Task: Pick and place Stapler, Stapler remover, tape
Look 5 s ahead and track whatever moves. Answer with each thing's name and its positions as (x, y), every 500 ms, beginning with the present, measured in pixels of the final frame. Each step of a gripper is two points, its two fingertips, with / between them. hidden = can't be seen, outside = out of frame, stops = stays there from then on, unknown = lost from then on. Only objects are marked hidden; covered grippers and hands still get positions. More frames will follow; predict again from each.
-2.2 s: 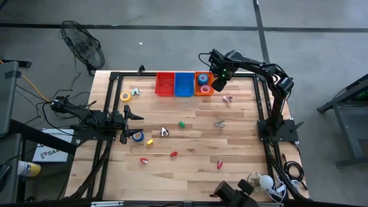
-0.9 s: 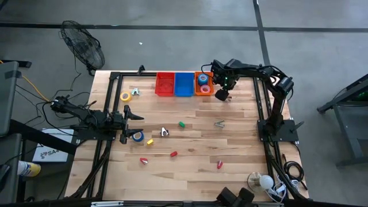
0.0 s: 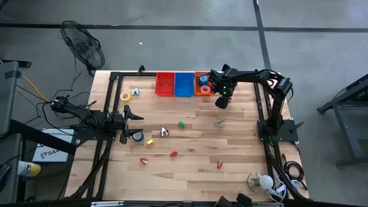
pink staple remover: (228, 99) (228, 99) (228, 98) (228, 97) hidden (187, 83) (187, 83) (187, 81) (187, 81) (185, 82) hidden
robot's right gripper: (225, 103)/(228, 97) (226, 101)/(228, 98) (228, 101)/(229, 99) (221, 95)/(222, 93) (192, 89)/(192, 86) (184, 86)/(185, 83) (186, 84)/(187, 81) (185, 83)/(186, 81) (181, 82)/(182, 80) (184, 84)/(185, 82) (185, 88)/(187, 85)

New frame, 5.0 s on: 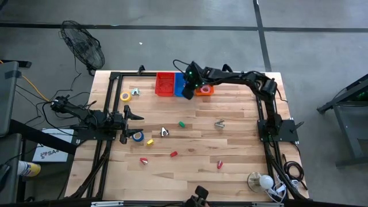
robot's right gripper: (185, 88)/(187, 85) (184, 89)/(187, 84) (203, 96)/(206, 90) (215, 113)/(216, 107) (224, 122)/(223, 115) (225, 123)/(225, 114) (219, 126)/(218, 118) (224, 130)/(224, 122) (225, 128)/(225, 124) (219, 125)/(219, 122) (182, 102)/(182, 99)

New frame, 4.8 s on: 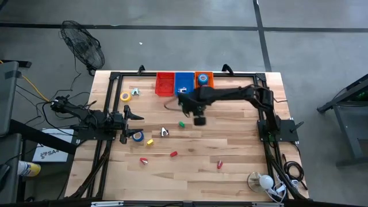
robot's right gripper: (197, 113)/(196, 110) (177, 86)/(178, 83) (180, 80)/(181, 78) (181, 81)/(183, 79) (181, 82)/(183, 78) (181, 83)/(185, 78) (193, 88)/(196, 83) (202, 104)/(204, 97) (188, 109)/(190, 102) (185, 119)/(188, 113) (184, 120)/(188, 114)

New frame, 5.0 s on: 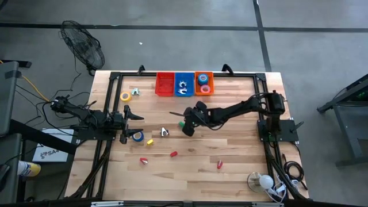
robot's right gripper: (184, 120)/(188, 114) (186, 126)/(189, 119) (189, 129)/(193, 123) (186, 131)/(190, 125) (183, 130)/(188, 124) (182, 128)/(187, 123) (181, 126)/(186, 121) (181, 125)/(184, 122) (181, 126)/(182, 124) (177, 131)/(178, 129) (174, 132)/(174, 130)

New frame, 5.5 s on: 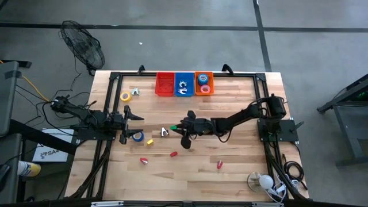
green mini stapler: (174, 128) (169, 125) (164, 122) (163, 120) (163, 121) (163, 123) stops
robot's left gripper: (144, 119)/(143, 129) (144, 115)/(145, 125) (145, 116)/(147, 125) (149, 118)/(151, 127) (154, 119)/(156, 126) (159, 120)/(160, 127) (163, 120)/(163, 127) (163, 123)/(163, 128) stops
robot's right gripper: (173, 130)/(174, 128) (170, 129)/(170, 127) (164, 125)/(164, 123) (163, 122)/(163, 120) (163, 123)/(163, 121) (162, 126)/(163, 124) stops

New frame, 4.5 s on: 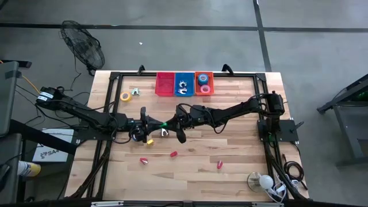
green mini stapler: (163, 124) (163, 125) (163, 125) (162, 120) (159, 108) (156, 92) (160, 82) (162, 82) hidden hidden (160, 91)
robot's left gripper: (163, 124)/(163, 127) (163, 125)/(163, 126) (163, 125)/(163, 127) (163, 120)/(163, 122) (159, 106)/(159, 108) (156, 89)/(157, 91) (161, 80)/(162, 81) (162, 83)/(163, 84) (162, 83)/(164, 85) (159, 80)/(162, 85) (144, 76)/(149, 78)
robot's right gripper: (163, 127)/(163, 125) (163, 127)/(163, 125) (163, 128)/(163, 124) (163, 127)/(163, 121) (165, 112)/(167, 107) (174, 99)/(178, 95) (177, 100)/(181, 95) (179, 97)/(183, 92) (179, 97)/(183, 92) (179, 98)/(183, 93) (180, 101)/(183, 96)

